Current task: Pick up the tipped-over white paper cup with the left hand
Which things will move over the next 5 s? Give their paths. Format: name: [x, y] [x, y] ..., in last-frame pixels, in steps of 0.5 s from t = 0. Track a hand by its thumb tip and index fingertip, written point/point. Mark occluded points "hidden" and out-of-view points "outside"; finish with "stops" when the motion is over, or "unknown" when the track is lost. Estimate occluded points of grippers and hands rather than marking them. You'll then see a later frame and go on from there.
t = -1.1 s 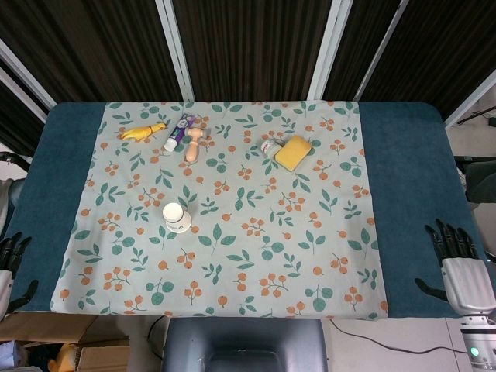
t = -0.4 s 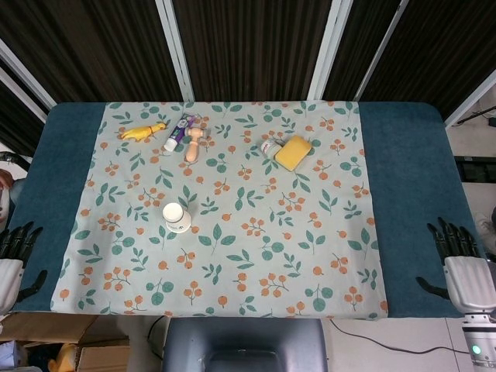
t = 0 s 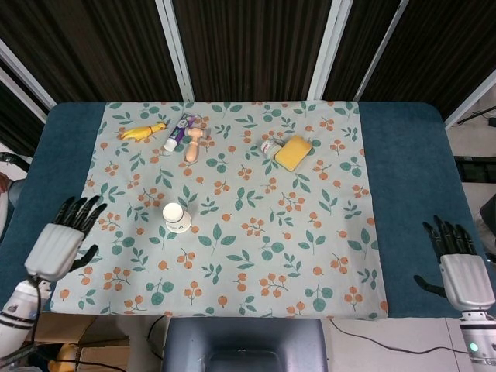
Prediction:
white paper cup: [177, 218] [177, 218] [177, 218] [177, 218] [177, 218] [179, 218] [191, 215] [198, 216] [194, 221] stops
left robot hand: [96, 246]/[106, 205] [146, 231]/[167, 193] [164, 226]/[187, 192] [177, 224]/[199, 197] [180, 225]/[199, 206] [180, 224]/[194, 210] [190, 222]/[200, 206] [193, 224]/[200, 205] [189, 231]/[199, 207] [186, 234]/[202, 199] [193, 231]/[214, 202]
right robot hand: [415, 277]/[424, 222] [427, 277]/[442, 222] [430, 276]/[445, 222] [430, 275]/[445, 221] [433, 275]/[449, 221] [438, 275]/[455, 223] [434, 277]/[451, 224] [430, 279]/[446, 225] [428, 280]/[444, 225] [427, 277]/[443, 223] [425, 277]/[439, 222]

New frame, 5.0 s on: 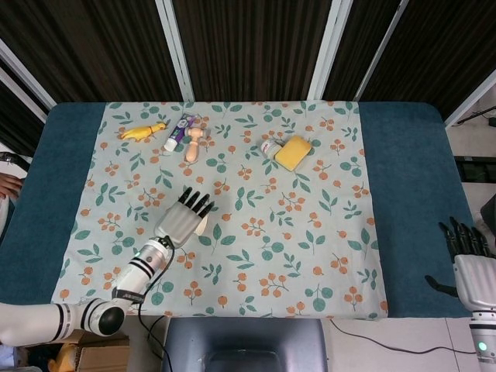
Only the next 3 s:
white paper cup: [191, 221] [188, 221] [187, 221] [190, 219] [196, 212] [187, 205] [185, 208]
left robot hand: [193, 231]/[214, 202] [193, 234]/[218, 210] [190, 232]/[213, 211] [192, 229]/[211, 211] [195, 222]/[211, 199] [188, 215]/[194, 189] [188, 222]/[191, 184]
right robot hand: [425, 277]/[439, 222] [424, 279]/[436, 226] [420, 282]/[430, 228] [420, 282]/[429, 229] [418, 281]/[427, 228] stops

